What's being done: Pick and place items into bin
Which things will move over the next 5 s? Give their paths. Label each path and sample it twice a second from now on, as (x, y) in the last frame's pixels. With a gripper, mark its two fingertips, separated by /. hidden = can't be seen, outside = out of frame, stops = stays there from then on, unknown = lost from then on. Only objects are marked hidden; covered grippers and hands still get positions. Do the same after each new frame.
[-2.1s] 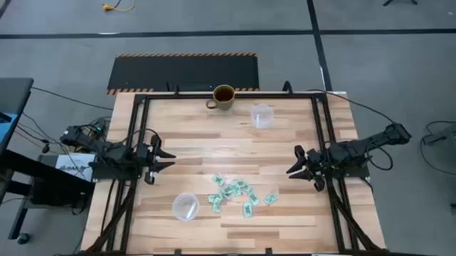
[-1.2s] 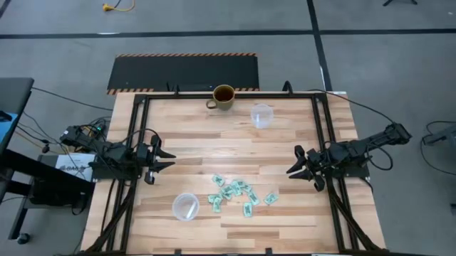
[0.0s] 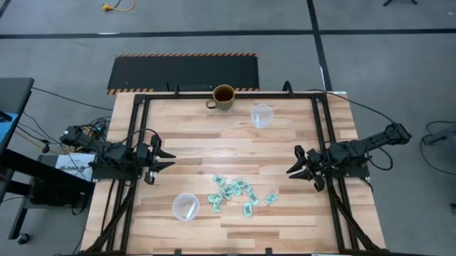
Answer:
robot's right gripper: (289, 177)/(287, 173) (289, 177)/(287, 173) (289, 177)/(287, 173) (289, 177)/(287, 173) (289, 177)/(287, 173) (289, 177)/(287, 173) (287, 173)/(285, 169) (283, 163)/(282, 159) (276, 177)/(274, 171) (278, 194)/(276, 184) (276, 203)/(274, 193)

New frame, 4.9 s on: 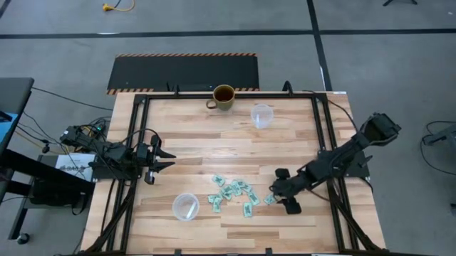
mint green packet: (271, 198) (268, 196) (265, 194) (263, 187) (263, 161) (262, 134) (262, 115) (261, 122) stops
robot's right gripper: (277, 203)/(274, 194) (274, 199)/(273, 192) (274, 195)/(274, 194) (261, 187)/(261, 187) (256, 133)/(256, 133) (265, 115)/(265, 115) (266, 113)/(267, 112) (260, 124)/(262, 122) (259, 169)/(258, 166) (261, 182)/(260, 176) (260, 194)/(257, 185)

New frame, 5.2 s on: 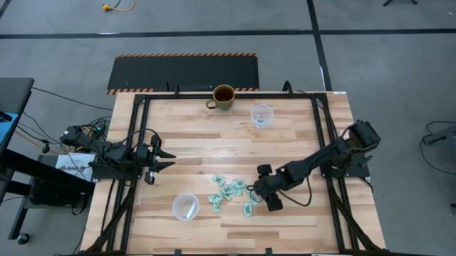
mint green packet: (253, 198) (253, 199) (253, 200) (253, 200) (253, 199) (253, 199) (250, 202) (247, 203) (247, 188) (250, 148) (260, 119)
robot's right gripper: (261, 198)/(258, 188) (258, 203)/(255, 194) (254, 204)/(251, 196) (255, 204)/(252, 196) (254, 200)/(251, 192) (254, 200)/(251, 192) (250, 205)/(247, 197) (248, 202)/(248, 200) (248, 190)/(248, 189) (250, 139)/(250, 139) (265, 104)/(265, 104)

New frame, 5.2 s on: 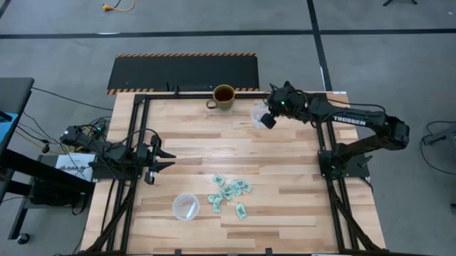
mint green packet: (264, 108) (262, 117) (260, 120) stops
robot's right gripper: (266, 104)/(266, 104) (266, 107)/(268, 105) (253, 135)/(254, 131) (229, 184)/(229, 179) (235, 213)/(236, 209) (240, 213)/(240, 208) (242, 210)/(241, 205) (241, 214)/(241, 210) (240, 214)/(240, 213) (222, 203)/(222, 203) (244, 137)/(244, 137)

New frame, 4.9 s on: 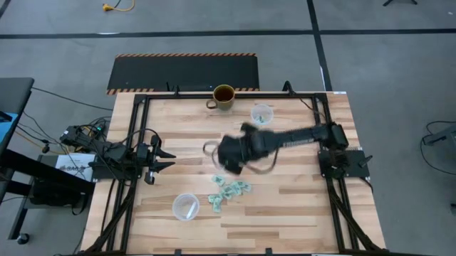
robot's right gripper: (235, 147)/(235, 147) (260, 111)/(260, 111) (266, 109)/(266, 109) (263, 114)/(263, 113) (262, 121)/(262, 117) (259, 142)/(261, 137) (243, 180)/(244, 175) (246, 189)/(247, 184) (248, 193)/(249, 189) (249, 191)/(249, 191) (255, 190)/(255, 189)

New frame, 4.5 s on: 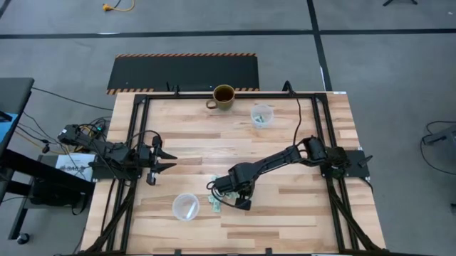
robot's left gripper: (177, 159)/(176, 164) (177, 159)/(176, 164) (177, 159)/(176, 164) (177, 159)/(176, 164) (177, 159)/(176, 164) (177, 159)/(176, 164) (177, 159)/(176, 164) (177, 159)/(176, 164) (177, 159)/(176, 164) (177, 159)/(176, 164) (175, 168)/(173, 173)
robot's right gripper: (249, 191)/(249, 191) (255, 190)/(255, 189) (256, 182)/(256, 182) (259, 178)/(259, 178) (260, 166)/(260, 166) (260, 151)/(260, 151) (261, 133)/(261, 133) (264, 112)/(264, 112) (265, 106)/(265, 106) (267, 104)/(267, 104) (268, 101)/(268, 101)

